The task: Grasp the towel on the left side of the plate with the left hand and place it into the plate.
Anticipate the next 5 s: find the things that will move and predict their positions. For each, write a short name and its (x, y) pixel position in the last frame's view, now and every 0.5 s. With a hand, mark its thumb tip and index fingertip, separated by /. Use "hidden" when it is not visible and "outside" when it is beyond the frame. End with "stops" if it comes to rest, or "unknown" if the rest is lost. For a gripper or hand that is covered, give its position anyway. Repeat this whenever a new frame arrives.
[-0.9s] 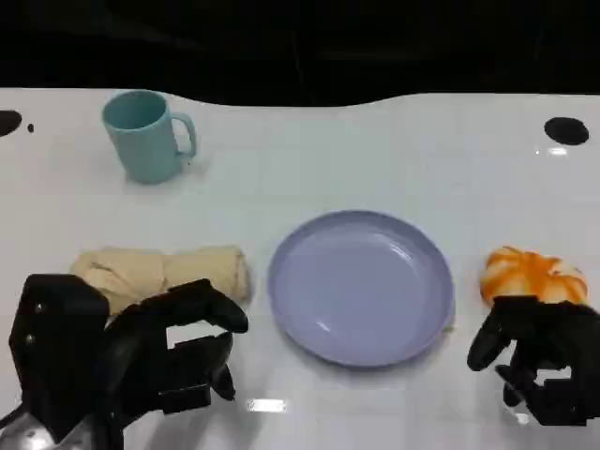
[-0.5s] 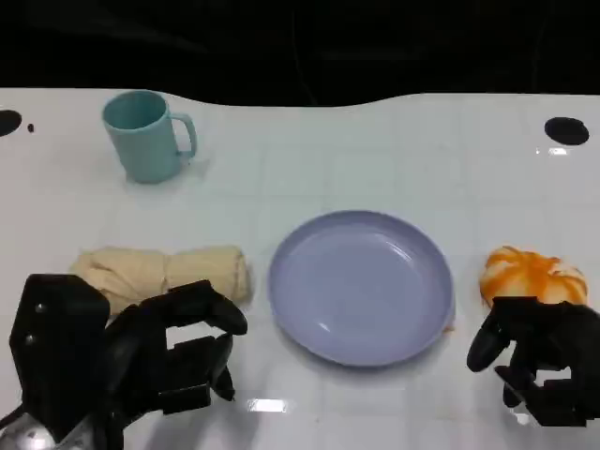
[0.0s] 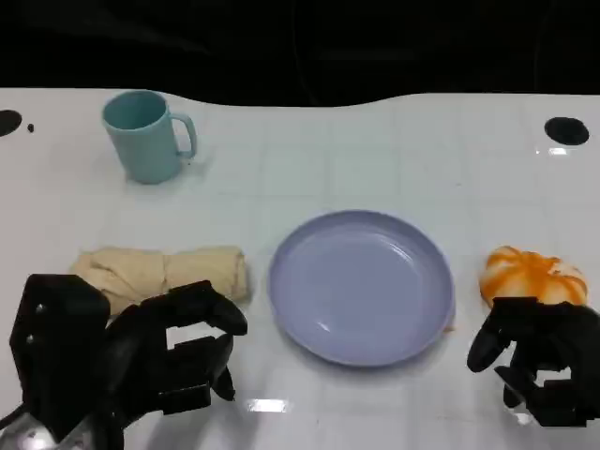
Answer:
rolled beige towel: (158, 279) (158, 279) (158, 279) (158, 279) (159, 273) (159, 266) (159, 258) (226, 248) (293, 238) (337, 293) (337, 293)
left black robot hand: (228, 337)/(243, 329) (233, 335)/(252, 307) (204, 324)/(220, 273) (174, 314)/(188, 239) (167, 307)/(181, 234) (167, 301)/(180, 236) (166, 295)/(179, 237) (228, 287)/(250, 228) (291, 278)/(322, 219) (317, 311)/(382, 251) (320, 304)/(383, 202)
right black robot hand: (496, 368)/(472, 367) (496, 368)/(472, 367) (493, 370)/(469, 368) (491, 372)/(466, 370) (490, 373)/(465, 371) stops

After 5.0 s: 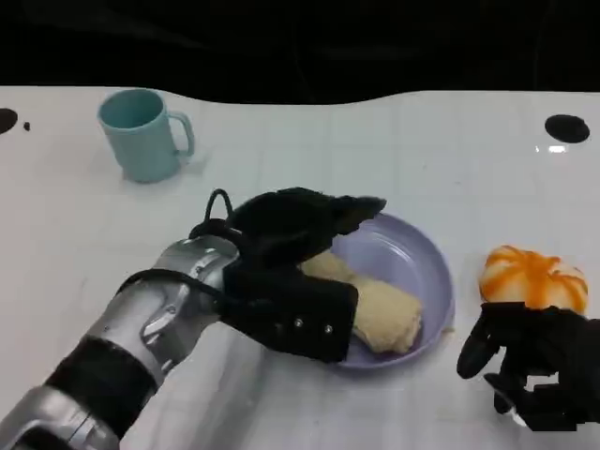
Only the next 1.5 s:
left black robot hand: (320, 304)/(383, 202) (307, 322)/(331, 222) (264, 336)/(287, 295) (228, 334)/(257, 330)

